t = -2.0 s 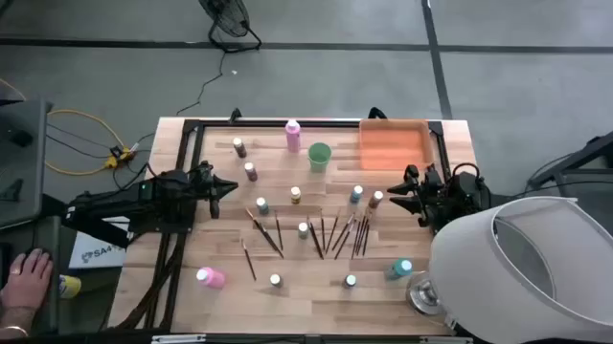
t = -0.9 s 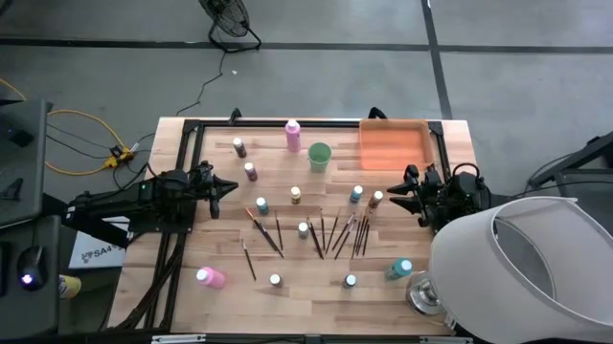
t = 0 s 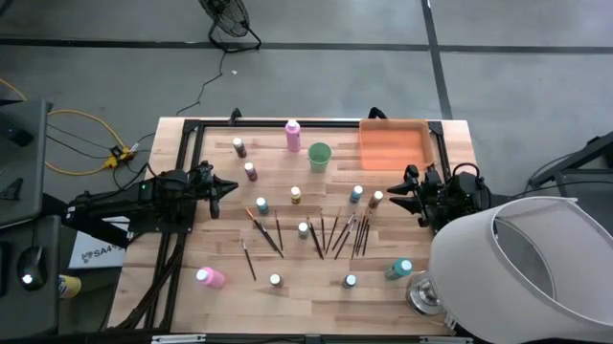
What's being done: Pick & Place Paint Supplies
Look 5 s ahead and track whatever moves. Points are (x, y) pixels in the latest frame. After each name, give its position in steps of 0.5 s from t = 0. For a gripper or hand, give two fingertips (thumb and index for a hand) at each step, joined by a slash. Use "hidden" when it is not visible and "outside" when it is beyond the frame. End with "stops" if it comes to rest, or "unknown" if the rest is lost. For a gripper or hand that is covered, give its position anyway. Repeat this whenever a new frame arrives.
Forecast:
small brown paint bottle: (375, 200) (375, 200) (375, 200) (375, 200) (375, 200) (375, 200) (375, 200) (375, 200) (375, 199) (375, 194) (382, 169)
robot's right gripper: (389, 198)/(387, 191) (389, 198)/(387, 191) (389, 198)/(387, 191) (390, 198)/(387, 192) (385, 196)/(385, 192) (381, 188)/(384, 183) (378, 203)/(383, 189) (375, 203)/(382, 188) (372, 198)/(378, 188) (373, 193)/(376, 188) (387, 155)/(393, 153)

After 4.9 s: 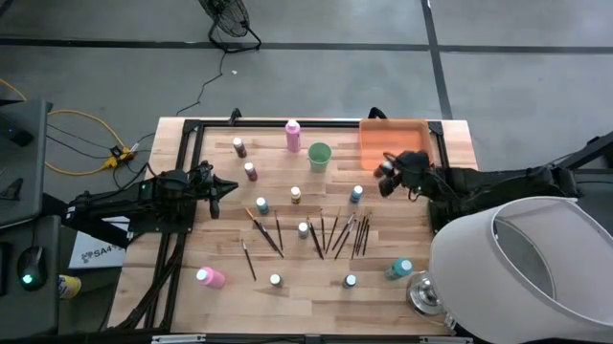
small brown paint bottle: (382, 169) hidden hidden hidden hidden (396, 140) (397, 139) (398, 139) (399, 139) (400, 135) (400, 133)
hand on the right: outside outside outside outside outside outside outside outside (381, 338)/(396, 316) (384, 326)/(397, 304) (389, 319)/(403, 297)
robot's right gripper: (381, 164)/(386, 160) (406, 145)/(412, 144) (426, 141)/(432, 143) (426, 128)/(432, 131) (423, 125)/(428, 128) (417, 132)/(423, 134) (387, 145)/(397, 142) (385, 144)/(393, 134) stops

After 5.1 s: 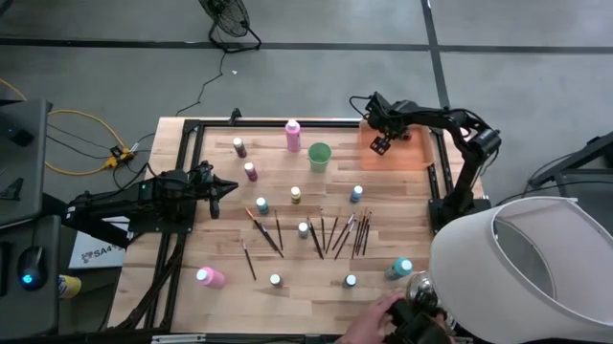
small brown paint bottle: (400, 133) (397, 143) (389, 153) (379, 154) (377, 155) (380, 147) (389, 140) hidden hidden hidden (414, 148)
hand on the right: (390, 318)/(404, 295) (389, 325)/(399, 304) (390, 329)/(400, 309) (380, 327)/(391, 307) (377, 327)/(387, 307) (391, 336)/(393, 305) outside outside outside outside outside
robot's right gripper: (385, 143)/(394, 131) (376, 159)/(385, 147) (378, 150)/(387, 138) (368, 153)/(378, 143) (367, 155)/(374, 149) (368, 141)/(373, 139) (386, 123)/(392, 123) (408, 135)/(414, 136) (418, 140)/(425, 141) (416, 144)/(424, 146) (404, 148)/(415, 149)

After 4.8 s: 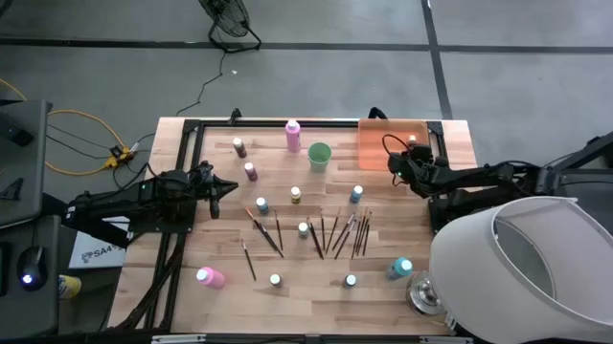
small blue paint bottle: (356, 194) (356, 194) (356, 194) (356, 195) (355, 196) (355, 196) (366, 161) (374, 134) hidden hidden hidden
robot's right gripper: (410, 147)/(419, 148) (377, 156)/(389, 151) (360, 180)/(366, 168) (361, 197)/(364, 185) (355, 198)/(358, 185) (353, 197)/(355, 188) (351, 174)/(354, 169) (379, 125)/(385, 124) (400, 124)/(406, 125) (409, 126)/(415, 128) (410, 124)/(416, 127)

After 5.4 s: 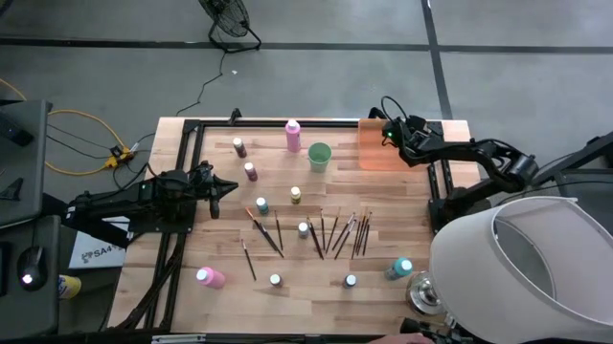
robot's right gripper: (406, 125)/(416, 128) (402, 128)/(418, 130) (393, 147)/(408, 144) (367, 183)/(374, 170) (357, 210)/(361, 197) (352, 233)/(362, 226) (390, 258)/(405, 253) (400, 267)/(416, 262) (399, 269)/(416, 264) (397, 270)/(410, 266) (400, 269)/(407, 267)

